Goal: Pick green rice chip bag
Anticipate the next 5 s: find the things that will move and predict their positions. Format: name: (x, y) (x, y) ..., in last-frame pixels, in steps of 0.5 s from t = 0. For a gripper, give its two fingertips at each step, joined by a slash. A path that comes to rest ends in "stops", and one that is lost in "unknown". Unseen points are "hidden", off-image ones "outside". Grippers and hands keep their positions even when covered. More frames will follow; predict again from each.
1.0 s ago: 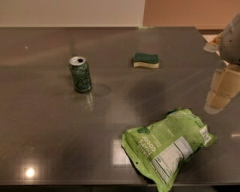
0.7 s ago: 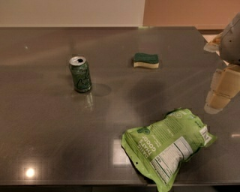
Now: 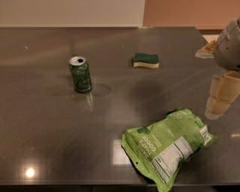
green rice chip bag: (166, 146) (166, 146) (166, 146) (166, 146) (166, 146) (166, 146) (166, 145) (165, 137) (165, 115) (166, 91) (166, 71)
robot gripper: (196, 55)/(210, 118) (185, 68)/(207, 130) (173, 80)/(204, 142) (164, 91)/(202, 152) (161, 99)/(203, 159) (160, 106)/(199, 161) (161, 114)/(190, 154) (164, 112)/(184, 140) (168, 95)/(181, 115) (171, 73)/(183, 92) (173, 55)/(183, 73)

